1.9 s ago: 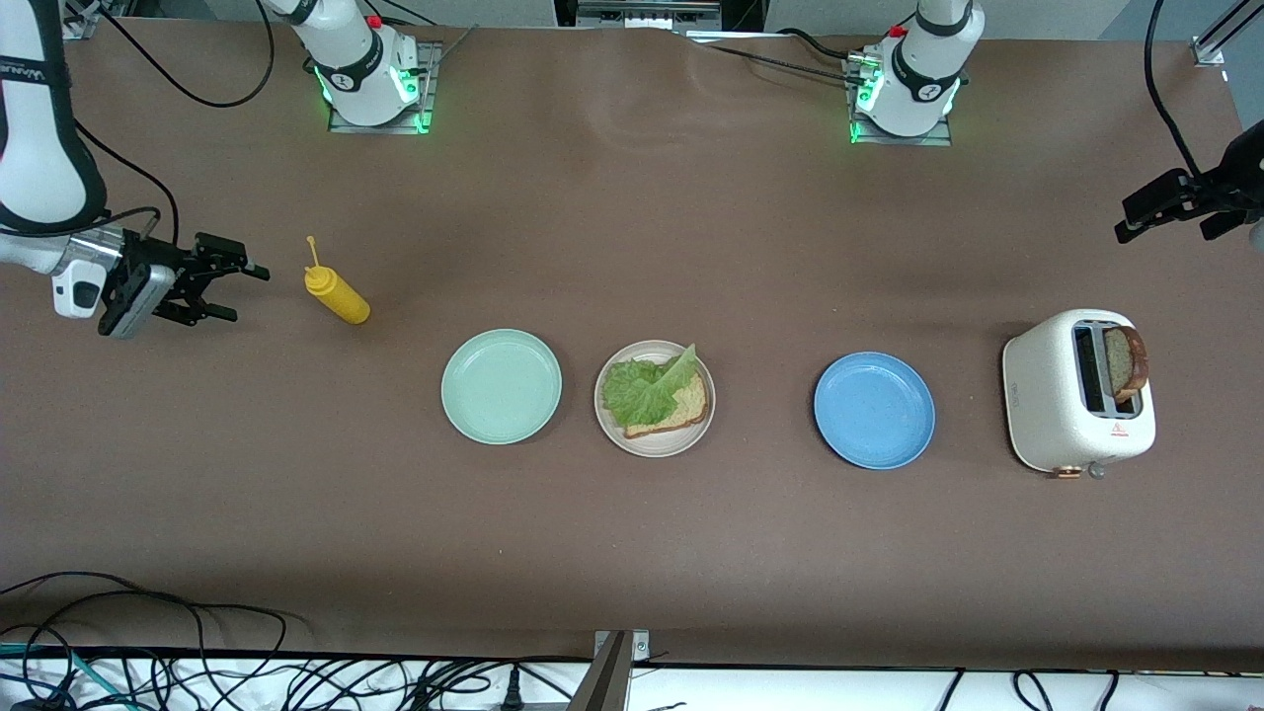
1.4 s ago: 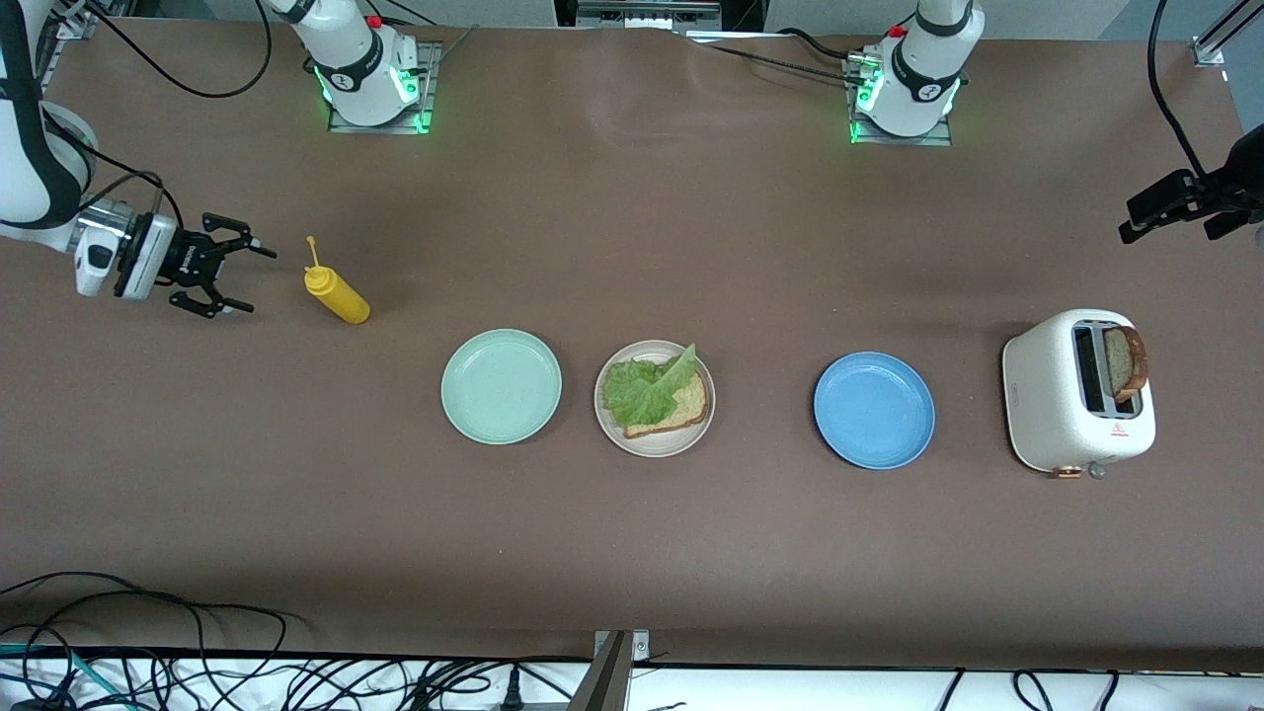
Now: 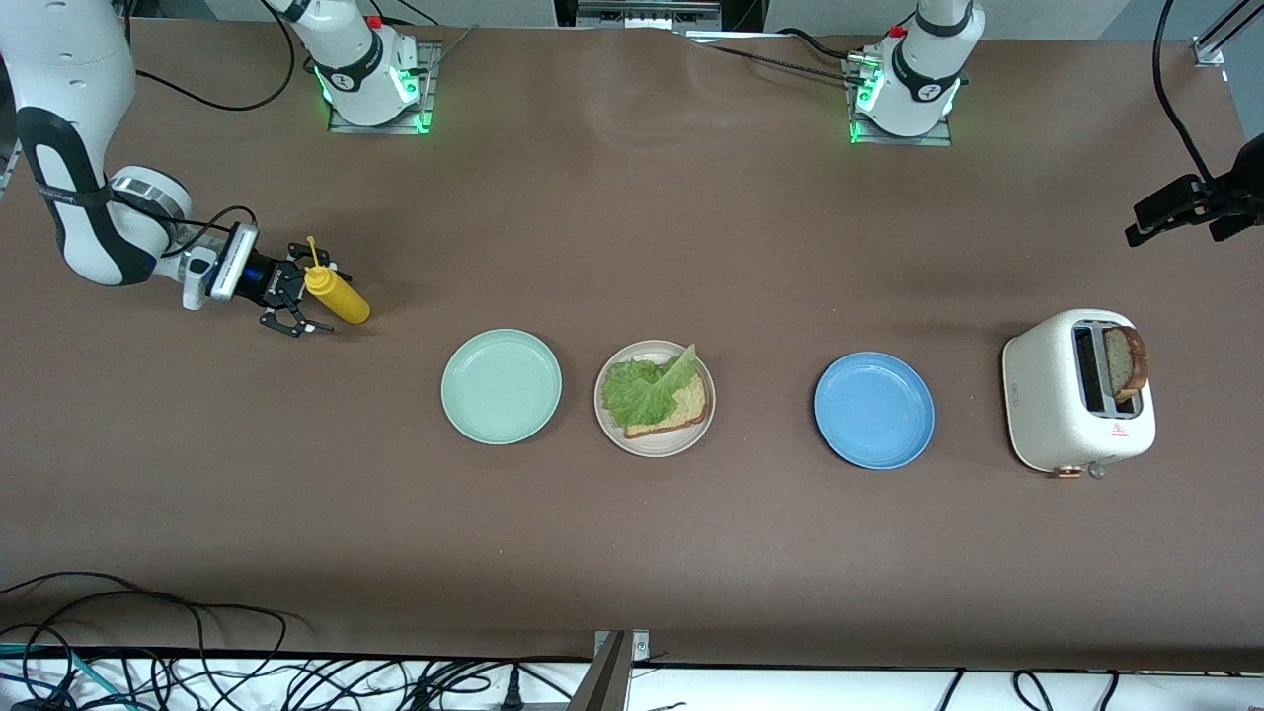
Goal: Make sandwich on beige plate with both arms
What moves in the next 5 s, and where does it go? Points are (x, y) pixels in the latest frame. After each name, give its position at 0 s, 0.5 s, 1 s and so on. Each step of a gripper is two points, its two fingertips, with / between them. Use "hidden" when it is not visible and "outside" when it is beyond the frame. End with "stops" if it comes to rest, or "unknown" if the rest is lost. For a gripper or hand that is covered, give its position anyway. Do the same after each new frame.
yellow mustard bottle: (336, 292) (337, 303) (331, 337) (364, 365) (449, 371) (511, 371) (545, 371) (539, 371) (530, 370) (514, 368) (448, 356)
robot's right gripper: (334, 327)/(351, 280) (358, 322)/(365, 302) (354, 353)/(358, 341) (380, 382)/(383, 374) (449, 389)/(451, 382) (525, 390)/(528, 383) (558, 383)/(559, 378) (544, 382)/(544, 378) (536, 378)/(537, 374) (515, 382)/(516, 378) (448, 376)/(450, 371)

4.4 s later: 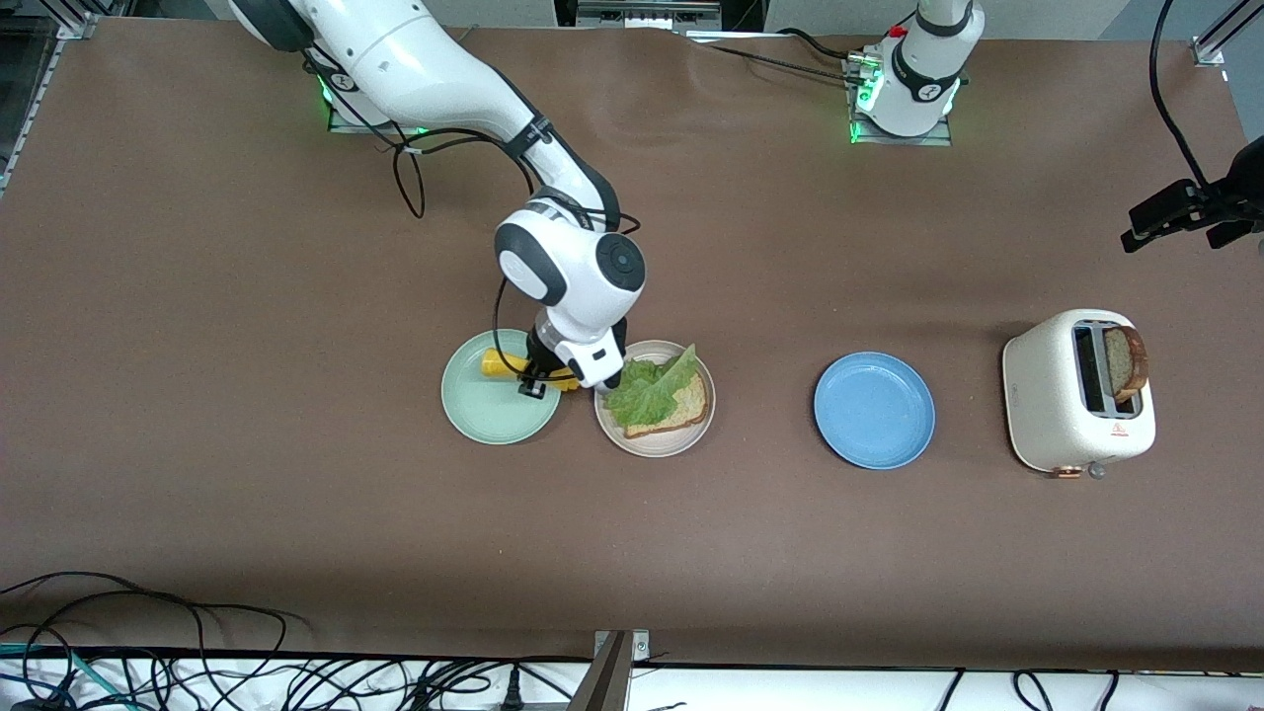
yellow mustard bottle: (521, 369) (456, 358) (391, 346) (326, 335) (301, 309) (309, 303) (317, 303) stops
toasted bread slice: (1124, 363) (1124, 363) (1124, 363) (1124, 363) (1124, 363) (1124, 363) (1124, 363) (1124, 363) (1127, 361) (1151, 341) (1159, 329)
robot's left gripper: (1127, 244)/(1207, 240) (1122, 250)/(1201, 247) (1119, 304)/(1191, 296) (1145, 366)/(1213, 354) (1127, 406)/(1191, 397) (1122, 387)/(1184, 377) (1119, 373)/(1172, 363) (1123, 367)/(1152, 361) (1129, 363)/(1136, 362) (1174, 333)/(1181, 331) (1196, 313)/(1203, 312)
robot's right gripper: (520, 382)/(521, 379) (457, 377)/(459, 373) (368, 367)/(370, 363) (339, 345)/(341, 340) (324, 322)/(326, 318) (331, 316)/(333, 312) (340, 318)/(342, 314) (348, 320)/(350, 316) (340, 333)/(353, 302) (320, 336)/(339, 291) (287, 316)/(304, 269)

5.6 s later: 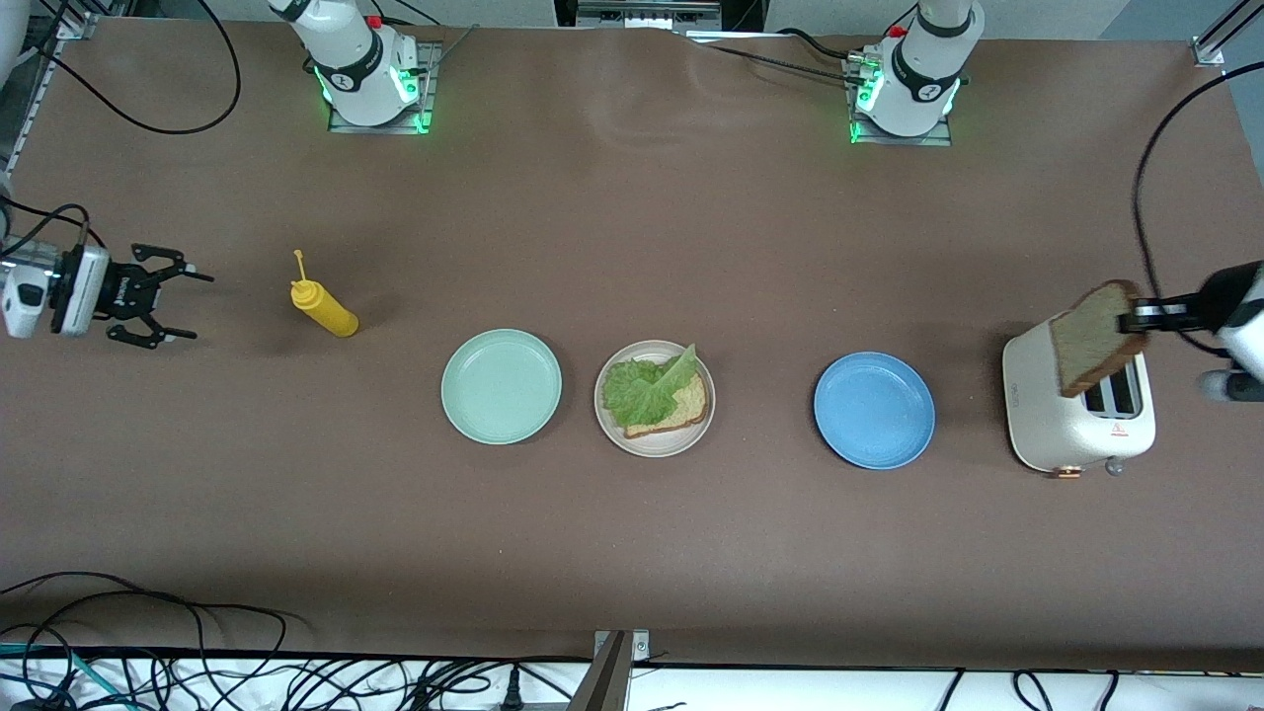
toasted bread slice: (1096, 338) (911, 340) (726, 341) (668, 357) (635, 372) (643, 380) (652, 386) stops
robot's left gripper: (1116, 323)/(1122, 323) (907, 339)/(911, 339) (748, 335)/(751, 335) (665, 354)/(669, 354) (648, 366)/(651, 365) (657, 377)/(664, 377) (678, 399)/(703, 394) (686, 408)/(723, 401) (829, 442)/(865, 435) (933, 390)/(968, 385) (1041, 281)/(1112, 286)
robot's right gripper: (196, 333)/(211, 281) (131, 339)/(164, 291) (117, 313)/(180, 285) (132, 281)/(202, 288) (103, 254)/(179, 266) (105, 254)/(181, 266) (95, 252)/(170, 265) stops

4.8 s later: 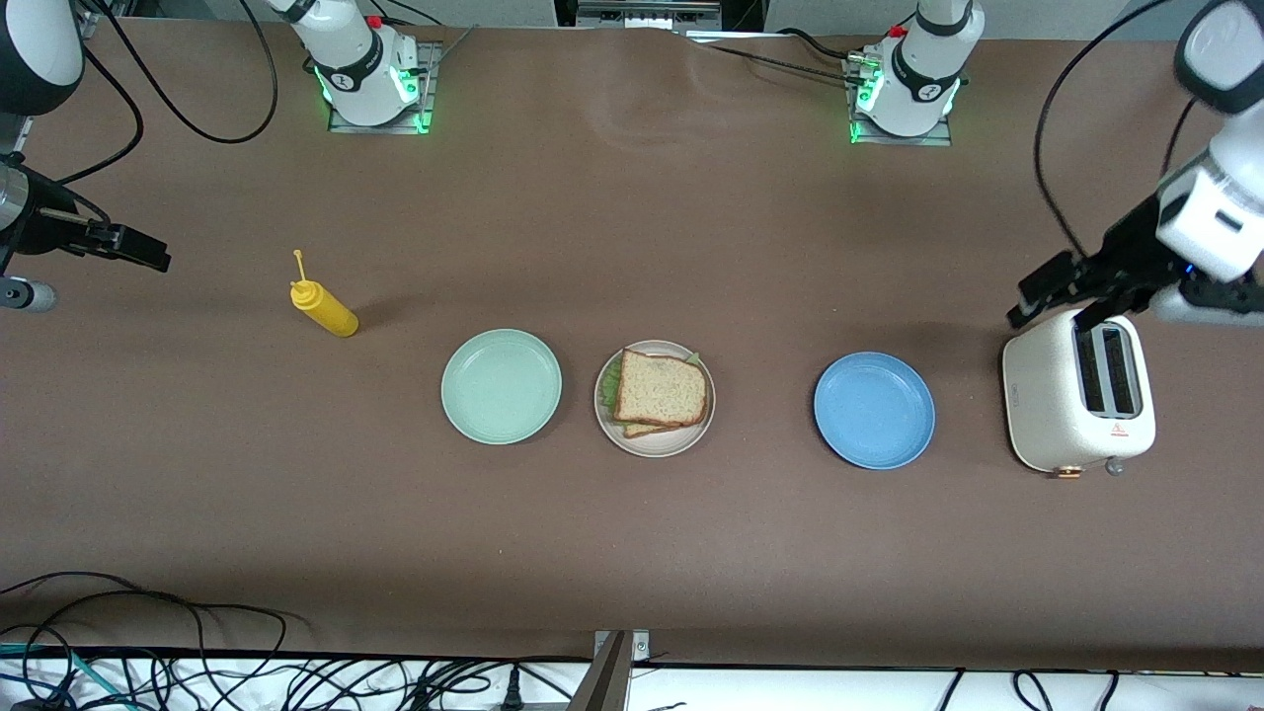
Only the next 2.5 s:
robot's left gripper: (1010, 323)/(1071, 327) (1081, 221)/(1164, 223) (1076, 212)/(1160, 215) (1103, 234)/(1187, 232) stops
robot's right gripper: (88, 250)/(162, 264) (88, 250)/(163, 264) (88, 250)/(163, 264) (88, 250)/(163, 265) (97, 254)/(170, 268) (116, 256)/(185, 268)

